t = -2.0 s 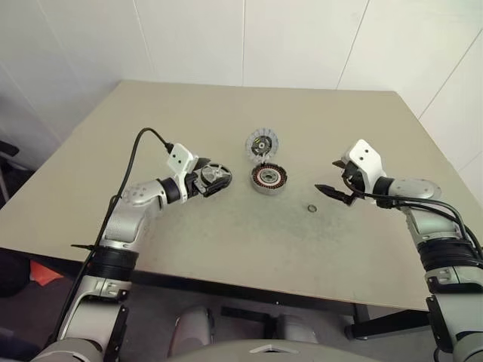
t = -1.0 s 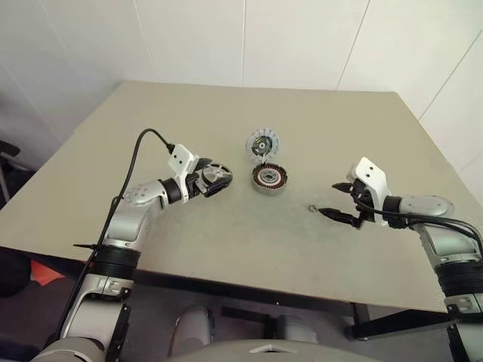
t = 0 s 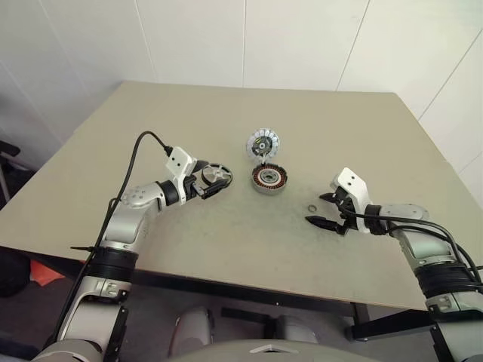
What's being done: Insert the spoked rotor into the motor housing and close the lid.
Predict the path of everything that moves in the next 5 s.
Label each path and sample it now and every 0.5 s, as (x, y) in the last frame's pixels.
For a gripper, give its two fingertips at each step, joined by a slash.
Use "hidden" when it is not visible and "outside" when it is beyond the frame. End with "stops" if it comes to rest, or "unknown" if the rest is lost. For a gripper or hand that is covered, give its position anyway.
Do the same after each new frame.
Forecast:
small metal ring: (312, 208) (312, 208) (319, 198) (329, 185) (331, 180) (331, 179) hidden (331, 179) stops
round gray motor lid: (262, 146) (262, 146) (262, 146) (262, 146) (262, 146) (262, 145) (262, 144) (260, 143) (259, 143) (262, 142) (272, 144)
right gripper: (305, 218)/(318, 197) (309, 212)/(315, 203) (317, 201)/(322, 196) (326, 188)/(332, 182) (320, 184)/(332, 170) (302, 188)/(311, 166) (282, 204)/(278, 181) (275, 198)/(272, 175) (274, 201)/(270, 177) (276, 195)/(273, 180) (284, 194)/(281, 184)

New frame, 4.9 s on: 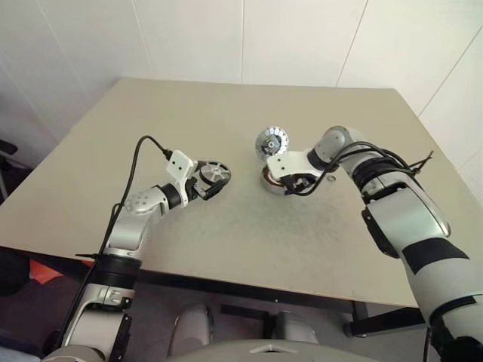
motor housing with copper coils: (278, 179) (277, 183) (278, 187) (288, 195) (280, 201) stops
round gray motor lid: (272, 143) (274, 147) (277, 150) (284, 157) (275, 162) (279, 163) stops
right gripper: (285, 193)/(281, 183) (281, 198)/(279, 187) (281, 203)/(278, 191) (291, 211)/(288, 199) (288, 219)/(285, 198) (292, 166)/(302, 147) (324, 138)/(341, 120) (322, 165)/(341, 146) (320, 179)/(339, 161) (325, 182)/(338, 173) (325, 182)/(337, 177)

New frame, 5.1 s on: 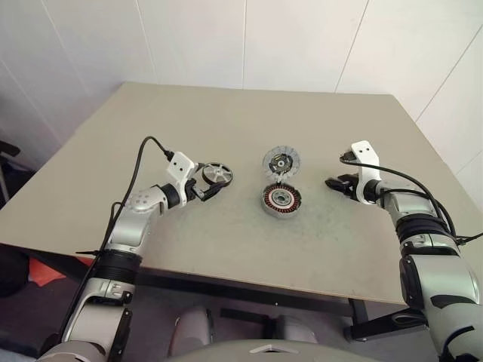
small metal ring: (331, 180) (332, 179) (322, 167) (304, 189) (281, 200) stops
right gripper: (325, 182)/(337, 177) (328, 181)/(335, 178) (319, 170)/(325, 166) (302, 192)/(306, 186) (278, 201)/(284, 195) (277, 199)/(282, 195) (279, 197)/(287, 184) (282, 186)/(286, 182) (282, 190)/(285, 186) (280, 195)/(283, 192) (281, 192)/(284, 188)

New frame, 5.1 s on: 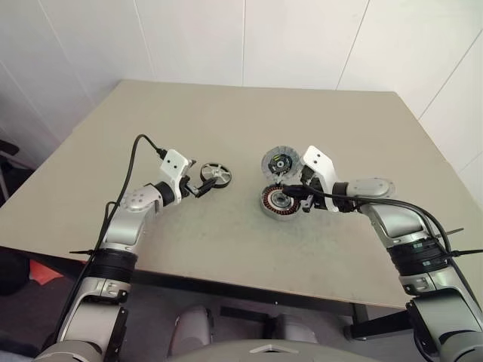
left gripper: (216, 179)/(196, 161) (216, 179)/(196, 161) (216, 179)/(196, 161) (215, 179)/(195, 161) (215, 179)/(195, 161) (215, 179)/(195, 161) (215, 179)/(195, 162) (208, 175)/(187, 164) (213, 170)/(197, 170) (218, 171)/(210, 175) (220, 173)/(216, 177)
right gripper: (281, 191)/(285, 187) (278, 197)/(281, 193) (278, 188)/(281, 184) (277, 199)/(280, 195) (277, 195)/(280, 191) (277, 190)/(280, 187) (274, 193)/(277, 190) (285, 184)/(288, 180) (296, 167)/(299, 164) (299, 162)/(301, 159) (304, 162)/(306, 159)

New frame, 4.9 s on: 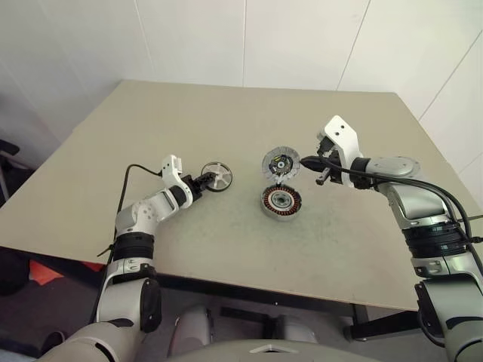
motor housing with copper coils: (281, 201) (282, 202) (282, 203) (284, 204) stops
round gray motor lid: (281, 163) (282, 163) (283, 164) (284, 164) (284, 164) (284, 164) (294, 167) (297, 169) (293, 167) stops
spoked metal rotor: (217, 176) (237, 172) (257, 168) (281, 186) (289, 195) (289, 196) (287, 203) stops
left gripper: (216, 174)/(213, 178) (234, 169)/(231, 174) (253, 164)/(249, 170) (278, 178)/(274, 183) (286, 188)/(281, 192) (285, 185)/(280, 193) (284, 176)/(278, 181) (254, 168)/(251, 172) (248, 171)/(245, 175) (242, 168)/(239, 172) (238, 161)/(235, 165)
right gripper: (300, 162)/(302, 159) (322, 163)/(325, 160) (344, 164)/(348, 161) (346, 164)/(349, 161) (346, 162)/(349, 159) (344, 164)/(348, 160) (343, 164)/(347, 160) (351, 191)/(354, 187) (303, 192)/(306, 188) (287, 200)/(290, 196) (306, 202)/(300, 190)

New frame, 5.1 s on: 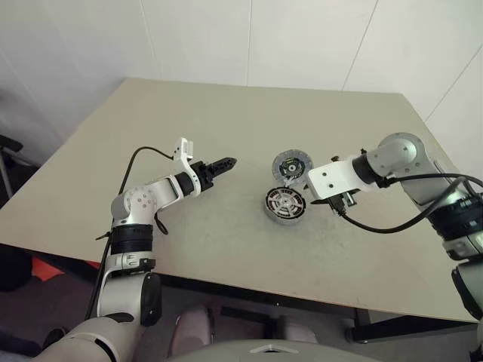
motor housing with copper coils: (286, 205) (286, 205) (284, 204) (281, 202) (281, 202) (280, 203) (275, 200) (277, 195) (288, 196) (287, 200) (278, 202)
round gray motor lid: (293, 167) (293, 167) (291, 167) (288, 166) (288, 166) (287, 166) (275, 163) (284, 164) (314, 181) (321, 190) (313, 189)
spoked metal rotor: (287, 203) (287, 203) (284, 202) (281, 200) (281, 200) (280, 200) (275, 198) (279, 192) (292, 193) (289, 197) (278, 199)
left gripper: (237, 160)/(234, 164) (237, 160)/(234, 164) (237, 164)/(234, 168) (244, 173)/(241, 177) (250, 183)/(247, 186) (251, 183)/(248, 186) (250, 183)/(247, 186) (251, 187)/(248, 190) (248, 191)/(245, 194) (244, 192)/(241, 196) (242, 193)/(239, 197)
right gripper: (310, 203)/(303, 189) (302, 209)/(296, 199) (300, 214)/(296, 208) (293, 211)/(290, 206) (286, 210)/(282, 205) (287, 212)/(282, 205) (284, 215)/(278, 196) (282, 209)/(281, 184) (284, 200)/(291, 184) (272, 194)/(282, 183) (254, 189)/(264, 180)

